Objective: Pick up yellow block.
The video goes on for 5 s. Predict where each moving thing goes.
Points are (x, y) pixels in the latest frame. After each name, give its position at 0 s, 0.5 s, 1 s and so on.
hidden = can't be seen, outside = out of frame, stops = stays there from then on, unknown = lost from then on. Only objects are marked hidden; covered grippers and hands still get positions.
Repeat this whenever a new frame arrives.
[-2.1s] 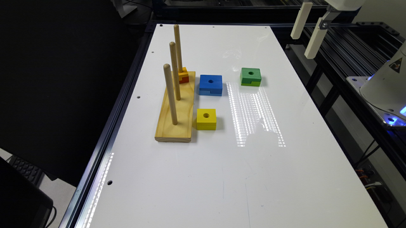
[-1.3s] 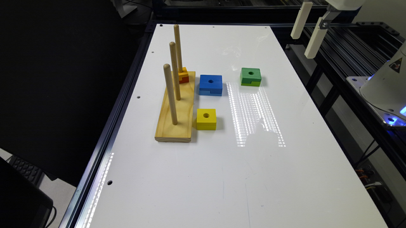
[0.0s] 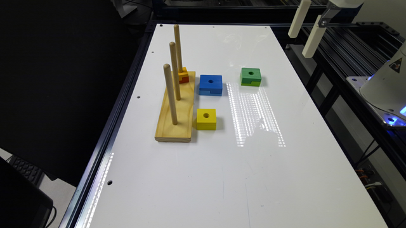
gripper: (296, 42) (290, 43) (278, 49) (261, 58) (257, 59) (243, 63) (225, 65) (225, 65) (220, 75) (213, 78) (214, 84)

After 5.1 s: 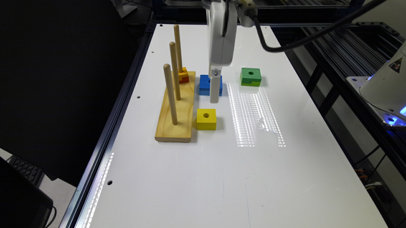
yellow block: (206, 119) (206, 119) (206, 119) (206, 119) (206, 119) (206, 119) (206, 119) (207, 118) (207, 117) (209, 104) (212, 84)
gripper: (214, 85) (213, 92) (212, 102) (211, 104) (204, 107) (202, 114) (202, 115) (202, 116) (202, 115) (201, 100) (203, 88)

